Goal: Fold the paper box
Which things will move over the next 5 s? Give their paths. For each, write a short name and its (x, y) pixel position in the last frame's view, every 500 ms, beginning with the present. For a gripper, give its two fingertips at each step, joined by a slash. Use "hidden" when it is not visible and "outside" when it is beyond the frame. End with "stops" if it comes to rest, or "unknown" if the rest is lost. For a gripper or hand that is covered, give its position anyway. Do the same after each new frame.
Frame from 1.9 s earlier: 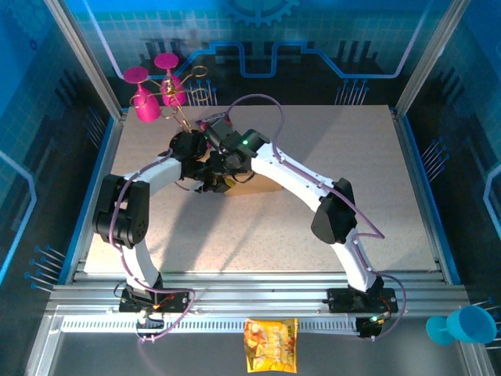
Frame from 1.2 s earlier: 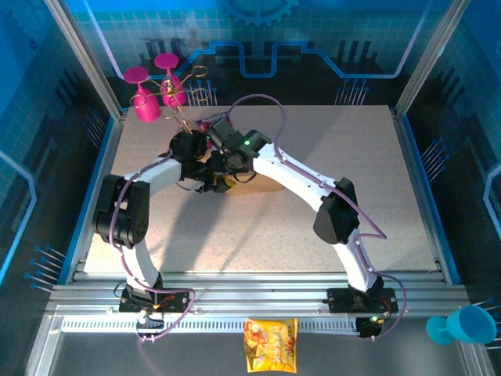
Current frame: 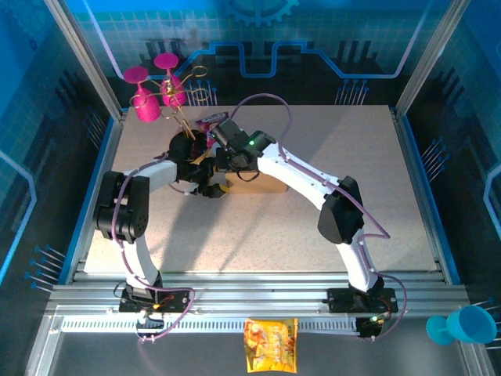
robot's left gripper: (228, 190)/(226, 172) (231, 186)/(229, 165) (236, 185)/(235, 170) (237, 183)/(236, 172) stops
robot's right gripper: (227, 164)/(227, 164) (227, 164)/(228, 164) (228, 164)/(228, 164) (228, 164)/(229, 164) (229, 170)/(230, 170) (229, 173)/(230, 173) (230, 174)/(232, 174) (225, 174)/(233, 176) (236, 145)/(241, 150) (236, 145)/(240, 150) (297, 133)/(303, 133)

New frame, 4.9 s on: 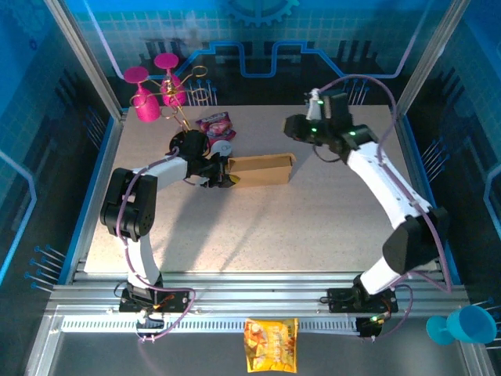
robot's right gripper: (284, 127)/(290, 129) (302, 155)/(306, 152) (290, 161)/(294, 158) (291, 159)/(293, 157) (290, 159)/(290, 159) (287, 159)/(287, 158) (298, 153)/(303, 151) (291, 157)/(295, 155) (292, 158)/(294, 157) stops

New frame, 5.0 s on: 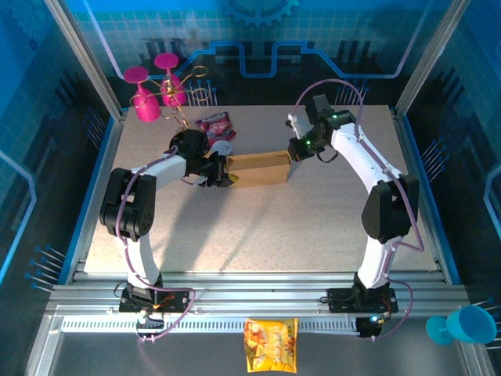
robot's left gripper: (236, 180)/(235, 170) (236, 180)/(235, 170) (236, 180)/(235, 170) (236, 180)/(235, 170) (236, 178)/(235, 169) (237, 178)/(234, 158) (232, 177)/(229, 155) (231, 176)/(230, 156) (234, 177)/(235, 161) (234, 177)/(235, 165) (234, 176)/(234, 166)

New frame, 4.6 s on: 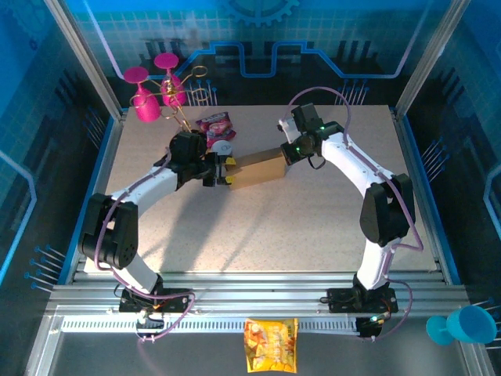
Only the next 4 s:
brown cardboard box: (255, 168) (255, 169) (256, 170) (256, 171) (258, 179) (260, 193) stops
robot's left gripper: (234, 177)/(235, 166) (234, 176)/(235, 165) (234, 176)/(235, 166) (234, 175)/(235, 166) (234, 179)/(235, 168) (226, 227)/(233, 207) (154, 204)/(167, 177) (146, 198)/(172, 188) (156, 185)/(181, 181)
robot's right gripper: (286, 155)/(287, 155) (286, 159)/(294, 155) (287, 146)/(297, 147) (285, 159)/(289, 160) (289, 169)/(296, 172) (314, 176)/(328, 182) (345, 173)/(375, 180) (329, 192)/(356, 190) (327, 183)/(352, 181)

